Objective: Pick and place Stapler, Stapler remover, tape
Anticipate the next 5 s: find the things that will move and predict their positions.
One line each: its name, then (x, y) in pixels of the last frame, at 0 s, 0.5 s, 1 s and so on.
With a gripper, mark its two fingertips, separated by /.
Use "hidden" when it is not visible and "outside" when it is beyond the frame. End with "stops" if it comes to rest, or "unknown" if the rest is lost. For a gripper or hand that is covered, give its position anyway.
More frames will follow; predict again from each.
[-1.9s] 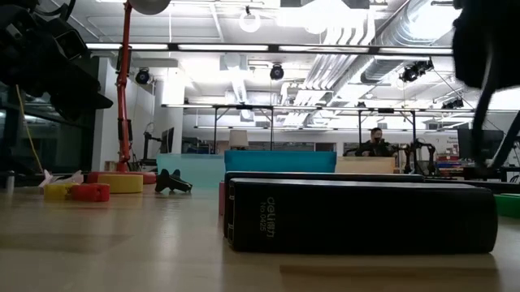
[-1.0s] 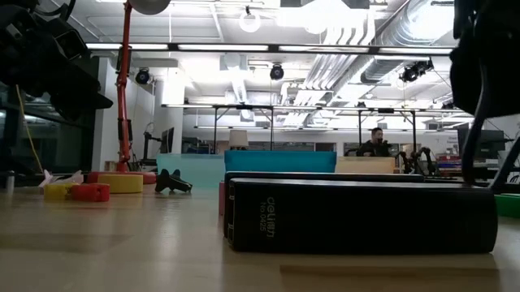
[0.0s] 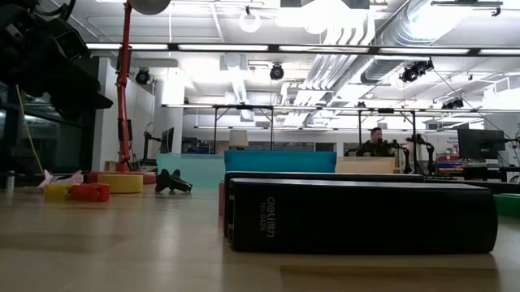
robot's right gripper: outside outside outside outside outside outside outside outside outside (473, 127)/(471, 129) (351, 87)/(351, 89)

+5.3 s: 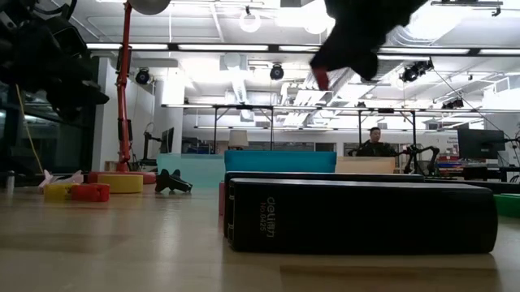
red tape roll: (321, 77) (292, 62) (280, 49) (278, 43) (275, 12) (274, 16) (274, 20) (270, 23) (269, 24) (269, 24) (265, 34)
robot's left gripper: (107, 101)/(93, 80) (114, 100)/(103, 80) (125, 92)/(122, 71) (149, 55)/(147, 35) (210, 22)/(214, 3) (259, 18)/outside (268, 24)/(274, 6) (267, 28)/(273, 12) (266, 29)/(273, 13) (268, 24)/(271, 19) (268, 25)/(270, 20)
robot's right gripper: (308, 68)/(309, 70) (284, 52)/(285, 54) (277, 39)/(278, 41) (276, 33)/(276, 35) (275, 2)/(274, 5) outside/(280, 2) (275, 10)/(274, 13) (269, 14)/(269, 16) stops

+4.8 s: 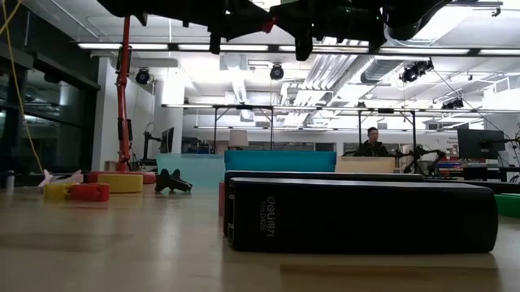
red tape roll: (269, 24) (259, 49) (241, 83) (223, 122) (222, 142) hidden hidden hidden hidden hidden hidden
robot's left gripper: (268, 24)/(271, 19) (265, 35)/(268, 30) (236, 94)/(240, 90) (221, 123)/(225, 119) (222, 144)/(226, 140) (221, 161)/(226, 155) (219, 163)/(227, 154) (237, 126)/(242, 114) (205, 110)/(212, 100) (188, 106)/(190, 98) (191, 120)/(185, 117)
robot's right gripper: (269, 14)/(268, 16) (269, 11)/(267, 22) (274, 24)/(273, 36) (275, 34)/(274, 45) (275, 40)/(275, 51) (275, 42)/(275, 53) (275, 43)/(275, 54) (276, 42)/(275, 53) (292, 42)/(292, 53) (305, 55)/(306, 63) (307, 59)/(308, 68)

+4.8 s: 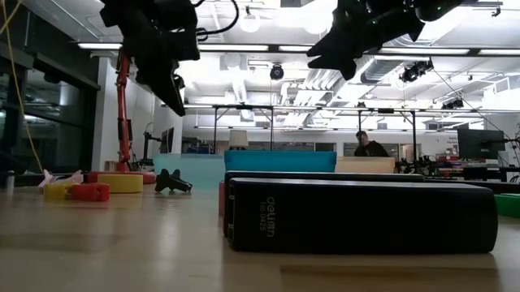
black staple remover: (172, 182) (172, 182) (172, 182) (172, 182) (172, 182) (172, 182) (175, 182) (182, 174) (192, 161) (210, 142) (235, 133)
robot's left gripper: (183, 115)/(179, 110) (192, 139)/(182, 138) (189, 167)/(173, 167) (185, 173)/(170, 175) (184, 173)/(166, 175) (179, 182)/(158, 185) (177, 188)/(162, 190) (175, 188)/(169, 189) (182, 179)/(178, 180) (199, 146)/(196, 148) (244, 134)/(243, 135)
robot's right gripper: (306, 56)/(307, 65) (312, 69)/(314, 77) (313, 70)/(315, 79) (314, 71)/(315, 79) (314, 72)/(315, 80) (314, 72)/(315, 80) (315, 75)/(317, 82) stops

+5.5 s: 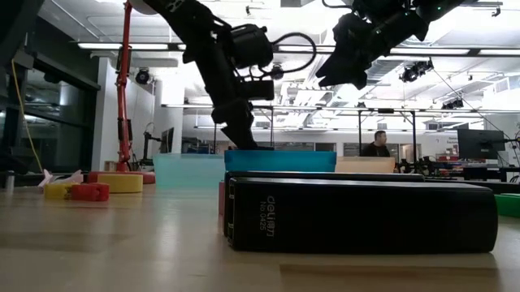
green tape roll: (513, 205) (513, 205) (513, 205) (513, 205) (513, 205) (513, 205) (513, 205) (513, 205) (513, 205) (513, 205) (427, 178)
robot's left gripper: (253, 156)/(253, 157) (256, 155)/(255, 157) (256, 145)/(255, 147) (230, 127)/(228, 130) (211, 111)/(209, 113) (183, 109)/(182, 109) (166, 107)/(166, 104) (162, 109)/(161, 107) (159, 111)/(156, 109) stops
robot's right gripper: (315, 77)/(317, 85) (315, 78)/(317, 85) (317, 80)/(319, 87) (340, 101)/(345, 109) (381, 117)/(391, 125) (401, 112)/(416, 120) (466, 130)/(491, 138) (495, 180)/outside (497, 211)/outside (500, 216)/(516, 219) (398, 181)/(404, 184)

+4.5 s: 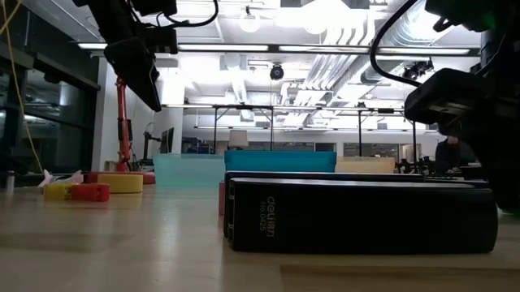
green tape roll: (513, 205) (427, 178) (297, 59) (283, 11) (286, 1) (286, 1) (280, 2) (270, 5) (269, 10) (269, 13) (268, 17)
robot's left gripper: (159, 110)/(156, 109) (159, 110)/(156, 109) (198, 85)/(196, 70) (239, 24)/outside (264, 21)/outside (269, 22)/outside (269, 19)/outside (270, 17)/outside (270, 15)/outside (269, 16)/(271, 3) (269, 15)/(270, 10)
robot's right gripper: (500, 216)/(516, 219) (398, 181)/(404, 184) (289, 56)/(290, 60) (279, 8)/(280, 12) outside outside/(286, 2) outside/(274, 1) outside/(267, 4) (266, 6)/(266, 9) stops

